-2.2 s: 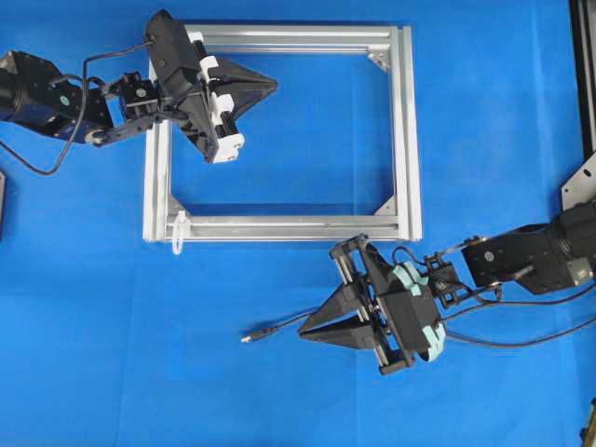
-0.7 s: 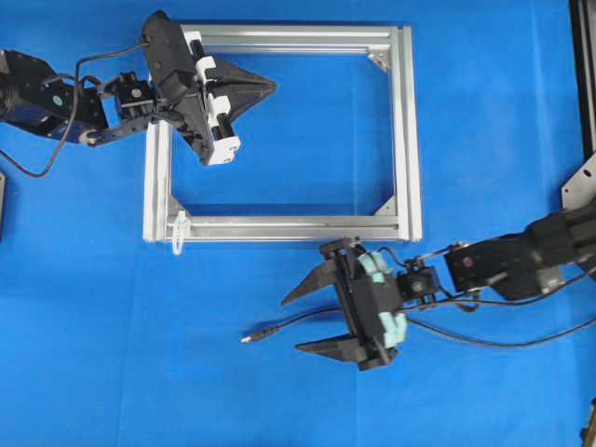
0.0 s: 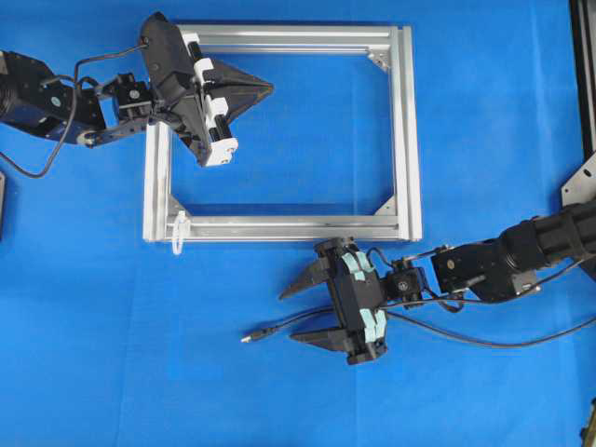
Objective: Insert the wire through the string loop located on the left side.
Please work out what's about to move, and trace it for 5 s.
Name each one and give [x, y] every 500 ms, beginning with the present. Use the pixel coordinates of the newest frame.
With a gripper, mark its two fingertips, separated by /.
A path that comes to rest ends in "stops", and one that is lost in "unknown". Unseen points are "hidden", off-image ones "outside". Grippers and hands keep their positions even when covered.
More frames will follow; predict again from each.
black wire with plug: [419, 325] [415, 323] [414, 322] [414, 321] [413, 321] [413, 321] [413, 320] [411, 301] [408, 271] [401, 273] [394, 277]
robot's right gripper: [292, 338]/[284, 302] [286, 321]/[286, 320] [282, 321]/[282, 321] [286, 320]/[286, 319] [286, 319]/[286, 319] [286, 319]/[286, 319] [286, 319]/[286, 318] [280, 286]/[280, 286] [277, 231]/[277, 231] [277, 229]/[277, 229] [250, 230]/[250, 230]

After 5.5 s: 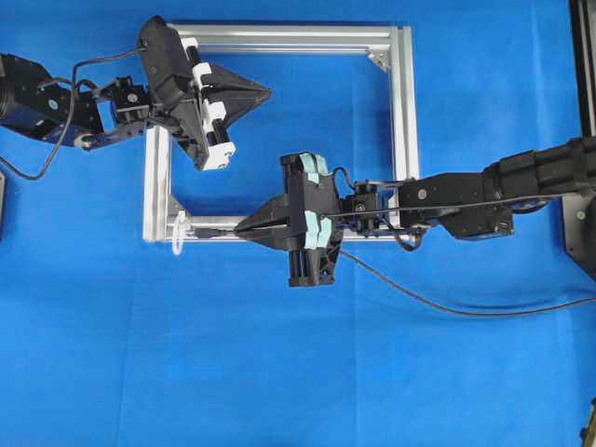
black wire with plug: [387, 280] [386, 280] [386, 280] [386, 280] [386, 280] [386, 280] [380, 282] [367, 287] stops
robot's left gripper: [269, 91]/[270, 95] [269, 91]/[270, 95] [268, 92]/[270, 95] [269, 91]/[270, 95] [269, 92]/[270, 96] [269, 92]/[270, 96] [269, 92]/[270, 95] [269, 92]/[270, 96] [269, 92]/[270, 95] [258, 95]/[260, 98] [189, 113]/[190, 116]
robot's right gripper: [239, 231]/[239, 230] [238, 231]/[238, 230] [237, 231]/[237, 230] [237, 231]/[237, 231] [237, 231]/[237, 230] [238, 231]/[238, 230] [224, 232]/[224, 231] [196, 235]/[196, 234] stops

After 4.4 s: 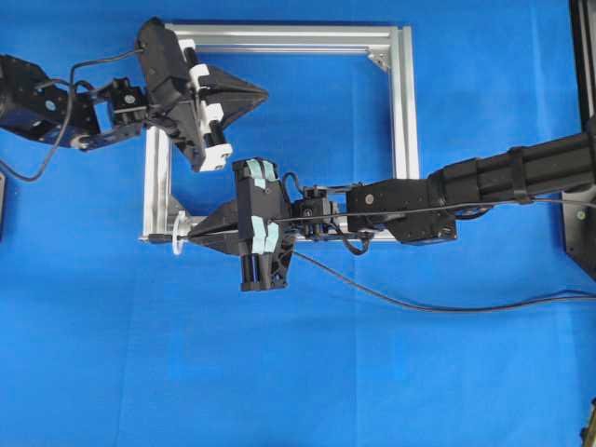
robot's left gripper: [265, 93]/[266, 97] [203, 108]/[204, 112] [151, 118]/[152, 122] [139, 165]/[140, 170] [119, 234]/[118, 239] [129, 237]/[128, 241] [159, 220]/[147, 270] [160, 210]/[146, 276] [167, 217]/[156, 277] [171, 216]/[161, 276] [170, 225]/[163, 266]

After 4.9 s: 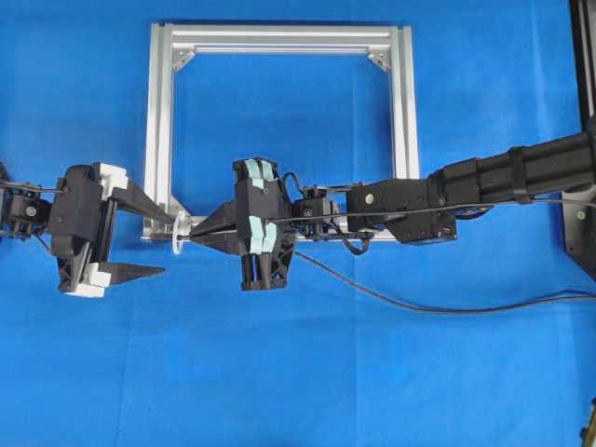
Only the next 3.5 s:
black wire with plug: [364, 289] [364, 291] [364, 291] [359, 293] [346, 295] [326, 299] [326, 299] [341, 300]
robot's left gripper: [170, 219]/[161, 274] [172, 239]/[170, 248] [171, 239]/[169, 248] [166, 238]/[165, 247] [122, 233]/[120, 242] [82, 225]/[80, 235] [82, 225]/[80, 235] [88, 203]/[75, 256]
robot's right gripper: [193, 234]/[193, 234] [194, 236]/[194, 235] [193, 239]/[193, 232] [193, 267]/[196, 202] stops

